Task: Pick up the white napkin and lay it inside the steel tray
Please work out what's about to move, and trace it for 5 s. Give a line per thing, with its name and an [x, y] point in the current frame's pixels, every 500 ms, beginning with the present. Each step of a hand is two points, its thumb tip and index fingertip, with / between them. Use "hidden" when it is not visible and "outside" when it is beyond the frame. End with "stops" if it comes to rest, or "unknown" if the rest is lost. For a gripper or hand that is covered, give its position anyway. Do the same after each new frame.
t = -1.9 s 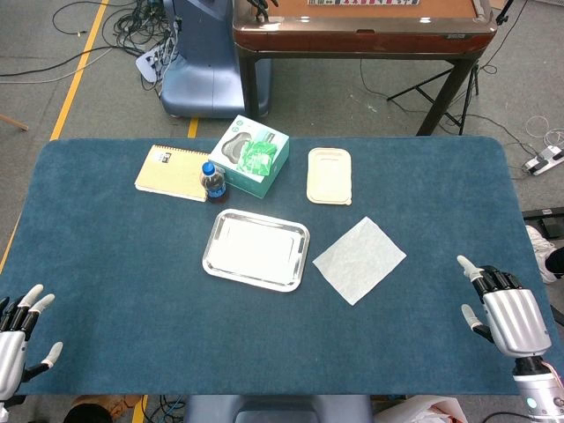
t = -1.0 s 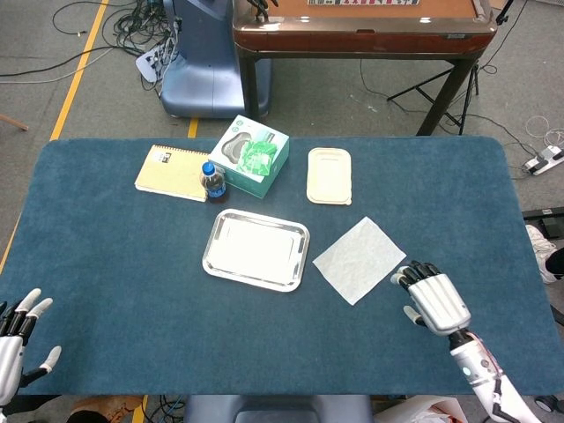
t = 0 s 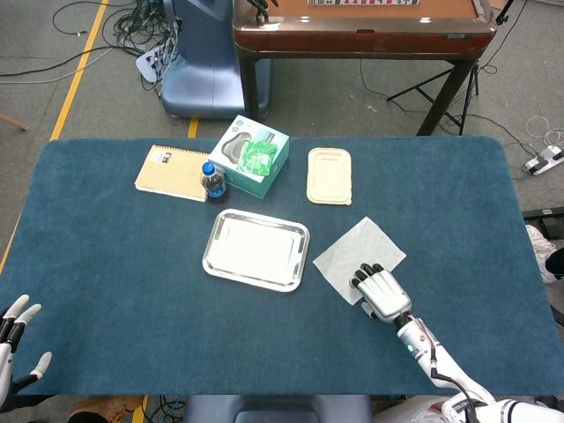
white napkin: [360, 261] [360, 261] [359, 260] [356, 258] [356, 255] [360, 246] [356, 240] [346, 234] [330, 234] [315, 241] [306, 235]
right robot hand: [364, 304]/[352, 285] [359, 301]/[348, 284] [355, 298]/[344, 281] [350, 292]/[340, 276] [349, 283]/[343, 271] [355, 269]/[350, 259] [348, 254]/[345, 245] [334, 241]/[331, 233] [309, 236]/[306, 228] [293, 247]/[290, 238] [288, 233]/[283, 222]

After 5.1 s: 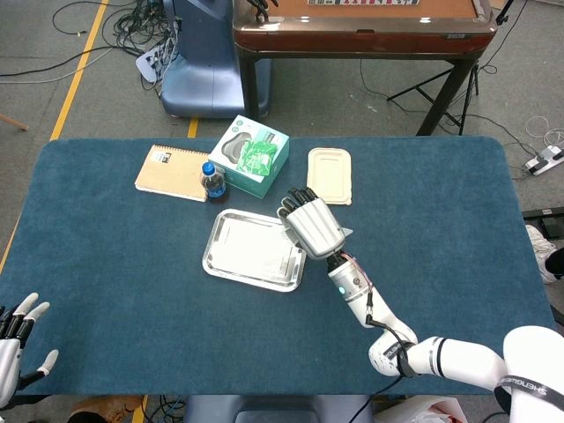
white napkin: [304, 234] [288, 225] [283, 227] [273, 234] [268, 242] [268, 249] [269, 253] [262, 253] [257, 252] stops
left robot hand: [55, 352]/[48, 304] [52, 352]/[44, 305] [52, 352]/[44, 306] [52, 354]/[44, 306] [51, 355]/[43, 307] [51, 355]/[43, 307] [53, 354]/[45, 307] [51, 355]/[43, 307] [47, 356]/[40, 309] [44, 357]/[36, 310] [44, 358]/[35, 312]
right robot hand: [286, 230]/[281, 219] [274, 220]/[265, 205] [266, 222]/[257, 208] [249, 243]/[242, 229] [242, 262]/[234, 249] [248, 274]/[239, 260] [254, 279]/[242, 260] [244, 280]/[230, 257] [235, 281]/[219, 259] [235, 282]/[220, 264] [240, 281]/[228, 267]

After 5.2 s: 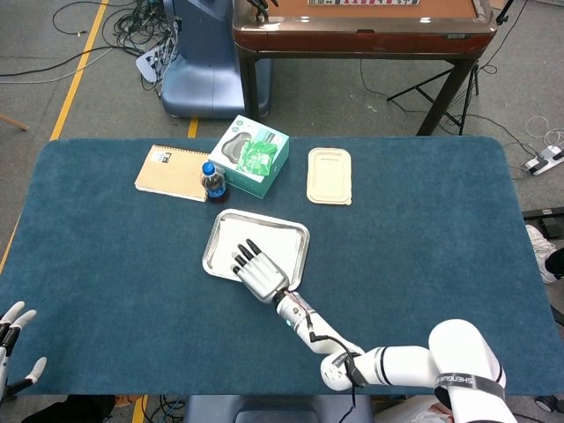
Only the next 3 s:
left robot hand: [44, 359]/[35, 312] [42, 359]/[33, 312] [40, 360]/[30, 312] [39, 359]/[30, 312] [40, 356]/[30, 309] [48, 347]/[40, 300] [58, 340]/[51, 293]
right robot hand: [243, 281]/[232, 267] [245, 278]/[234, 264] [243, 275]/[233, 260] [241, 273]/[231, 256] [255, 266]/[243, 246] [339, 256]/[324, 230] [421, 278]/[410, 248]

